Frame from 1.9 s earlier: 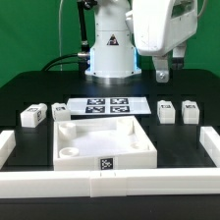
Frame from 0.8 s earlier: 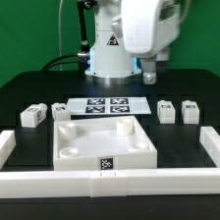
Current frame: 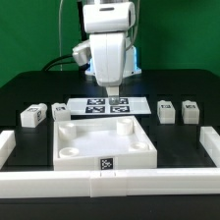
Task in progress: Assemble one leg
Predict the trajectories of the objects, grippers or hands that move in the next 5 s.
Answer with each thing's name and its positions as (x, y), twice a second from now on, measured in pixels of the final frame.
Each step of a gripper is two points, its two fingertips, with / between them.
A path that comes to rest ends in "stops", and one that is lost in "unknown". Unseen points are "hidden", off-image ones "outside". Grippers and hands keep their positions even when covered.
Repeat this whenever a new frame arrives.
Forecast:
white square tabletop: (102, 144) (102, 144) (101, 143) (98, 142) (94, 142) (118, 144) (157, 149) (161, 152) stops
gripper: (114, 102)/(116, 92) (98, 126)/(98, 113) (96, 131)/(96, 118) (96, 125)/(96, 124) (95, 125)/(96, 124) (123, 126)/(123, 124) (155, 131)/(155, 130) (155, 134)/(155, 133) (156, 139)/(153, 129) (156, 142)/(152, 126) (155, 121)/(154, 108)

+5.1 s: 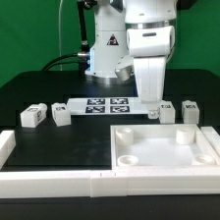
gripper: (154, 116)/(154, 103) (150, 114)/(157, 102) (146, 109)/(173, 102) (172, 103)/(203, 101) (178, 102)/(209, 101) (173, 101)/(204, 99) (182, 99)/(212, 97) (183, 106)/(213, 103) (182, 109)/(211, 107) (186, 109)/(204, 108) (188, 109)/(201, 108)

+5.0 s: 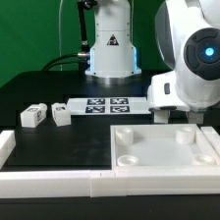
white table leg with tags: (193, 112) (195, 96) (196, 85) (196, 84) (197, 83) (195, 90) (196, 99) (200, 113) (204, 126) (203, 131) (202, 136)
gripper: (188, 109)/(201, 108) (188, 89)/(202, 88) (189, 81)/(204, 80) (188, 85)/(203, 83) (187, 83)/(203, 81) (185, 91)/(202, 88) (186, 104)/(204, 101) (192, 118)/(210, 114) (191, 131)/(210, 128) (192, 131)/(210, 128) (190, 139)/(208, 136)

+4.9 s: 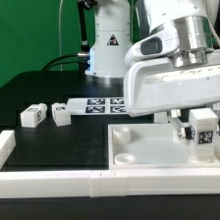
white square tabletop: (159, 151) (159, 150) (159, 150) (159, 150) (159, 150) (159, 150) (159, 150) (159, 150) (161, 150) (163, 150) (165, 150)
white table leg with tags: (203, 136) (201, 137) (200, 137) (199, 137) (199, 137) (199, 137) (199, 137) (200, 137) (203, 136) (205, 136) (208, 136)
gripper: (191, 137)/(209, 134) (188, 140)/(206, 137) (178, 142)/(216, 136) (177, 141)/(218, 135) (181, 122)/outside (185, 130)/outside (174, 134)/(217, 124) (187, 133)/(213, 127) (190, 132)/(210, 128) (198, 128)/(217, 129) (209, 129)/outside

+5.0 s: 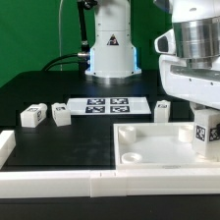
gripper: (209, 129)/outside (197, 128)/outside (189, 134)/outside (185, 137)/outside (196, 135)/(215, 132) (196, 133)/(216, 134) (200, 131)/(215, 136) (198, 130)/(218, 137) (190, 131)/outside (189, 138)/outside (200, 137)/(218, 134)

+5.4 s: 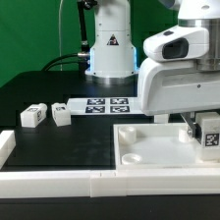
gripper: (200, 136)/(218, 134) (200, 134)/(218, 138) (203, 133)/(216, 140) (198, 129)/outside (185, 136)/outside (191, 137)/outside (199, 136)/(218, 134) (198, 134)/(217, 138) (203, 133)/(216, 139) (194, 132)/outside (193, 136)/outside

